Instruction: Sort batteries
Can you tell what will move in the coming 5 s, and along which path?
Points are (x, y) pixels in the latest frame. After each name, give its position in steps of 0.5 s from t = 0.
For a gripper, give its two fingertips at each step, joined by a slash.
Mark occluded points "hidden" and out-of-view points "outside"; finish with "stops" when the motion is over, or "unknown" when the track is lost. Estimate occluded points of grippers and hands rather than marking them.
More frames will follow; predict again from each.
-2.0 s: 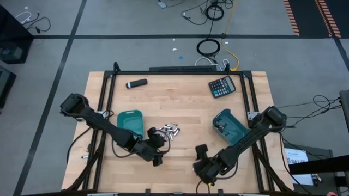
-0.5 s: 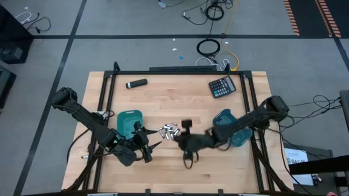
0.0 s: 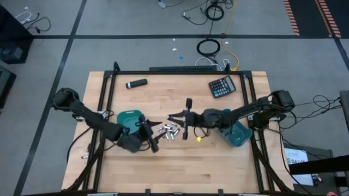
silver battery: (168, 117) (168, 118) (167, 116) (163, 114) (159, 112) hidden hidden (126, 134) stops
robot's left gripper: (163, 122)/(167, 132) (171, 112)/(175, 121) (175, 114)/(176, 118) (174, 112)/(175, 114) (155, 113)/(156, 115) (142, 119)/(143, 120) (136, 124)/(140, 130) (143, 117)/(148, 124) (156, 122)/(158, 130) (158, 125)/(159, 132) (157, 124)/(158, 131)
robot's right gripper: (168, 118)/(168, 117) (168, 119)/(168, 118) (168, 117)/(168, 116) (170, 115)/(170, 112) (189, 112)/(190, 107) (192, 117)/(193, 115) (192, 124)/(192, 122) (191, 126)/(191, 125) (188, 124)/(189, 123) (184, 127)/(184, 126) (184, 128)/(185, 126)

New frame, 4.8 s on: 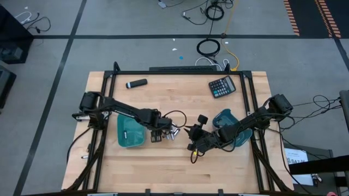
silver battery with dark end: (174, 124) (174, 124) (176, 124) (177, 120) (178, 118) hidden hidden hidden hidden hidden hidden
robot's left gripper: (157, 124)/(158, 131) (160, 126)/(160, 130) (158, 124)/(158, 124) (139, 126)/(139, 126) (132, 121)/(134, 129) (162, 116)/(164, 122) (174, 111)/(174, 117) (180, 112)/(179, 118) (177, 116)/(177, 117) (160, 117)/(160, 117) (136, 124)/(136, 125)
robot's right gripper: (184, 128)/(185, 126) (184, 129)/(185, 127) (184, 129)/(185, 128) (186, 130)/(186, 128) (186, 131)/(186, 129) (187, 129)/(187, 127) (198, 123)/(199, 122) (198, 124)/(198, 123) (197, 125)/(198, 123) stops

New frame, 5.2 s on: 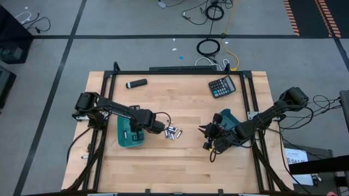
robot's left gripper: (132, 122)/(133, 125) (143, 117)/(144, 124) (171, 123)/(172, 130) (178, 129)/(180, 135) (180, 131)/(182, 137) (179, 131)/(181, 136) (180, 132)/(180, 133) (181, 126)/(181, 127) (154, 110)/(155, 111) (137, 118)/(138, 120) (130, 128)/(131, 129)

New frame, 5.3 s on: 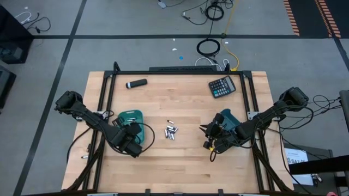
silver battery: (176, 130) (176, 130) (176, 130) (176, 130) (176, 130) (176, 130) (176, 130) (177, 131) (180, 134) (184, 137) (188, 140)
robot's left gripper: (130, 130)/(132, 133) (132, 125)/(136, 132) (158, 118)/(161, 125) (166, 115)/(166, 120) (169, 119)/(169, 122) (171, 120)/(171, 123) (171, 118)/(170, 124) (171, 119)/(170, 125) (170, 121)/(170, 122) (176, 120)/(176, 121) (147, 129)/(147, 129)
robot's right gripper: (199, 127)/(200, 126) (199, 127)/(200, 126) (199, 127)/(200, 125) (199, 127)/(200, 125) (199, 126)/(199, 125) (199, 126)/(199, 125) (199, 126)/(199, 125) (199, 126)/(199, 125) (199, 127)/(199, 126) (192, 143)/(192, 141) (190, 143)/(190, 139)

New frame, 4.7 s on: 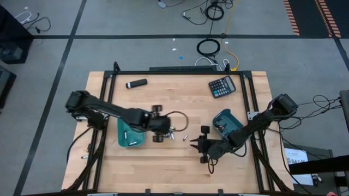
silver battery: (185, 138) (189, 142) hidden hidden (173, 137) (169, 130) (166, 122) (166, 121) (163, 119) (155, 116) hidden
robot's left gripper: (166, 122)/(166, 123) (138, 132)/(138, 134) (128, 131)/(130, 137) (132, 128)/(135, 135) (151, 127)/(154, 135) (162, 125)/(165, 133) (169, 120)/(172, 128) (172, 120)/(172, 122) (170, 120)/(171, 121) (156, 116)/(157, 117) (142, 122)/(143, 124)
robot's right gripper: (190, 144)/(190, 141) (190, 145)/(190, 140) (195, 148)/(194, 143) (196, 147)/(194, 142) (188, 144)/(188, 144) (170, 130)/(170, 130) (167, 122)/(167, 122) (167, 122)/(167, 121) (168, 123)/(169, 119) (176, 125)/(178, 120) (179, 127)/(181, 123)

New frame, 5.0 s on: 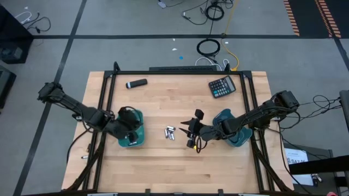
robot's left gripper: (142, 122)/(143, 124) (133, 123)/(135, 127) (144, 122)/(146, 128) (156, 123)/(158, 130) (157, 126)/(160, 132) (157, 127)/(160, 133) (157, 127)/(159, 134) (157, 128)/(159, 134) (157, 128)/(159, 135) (161, 127)/(161, 135) (164, 128)/(162, 135)
robot's right gripper: (179, 127)/(181, 123) (181, 130)/(182, 126) (180, 132)/(182, 128) (175, 129)/(176, 126) (170, 127)/(171, 124) (171, 126)/(172, 123) (171, 128)/(171, 123) (171, 128)/(172, 124) (173, 127)/(173, 126) (169, 127)/(169, 126) (166, 133)/(166, 132)

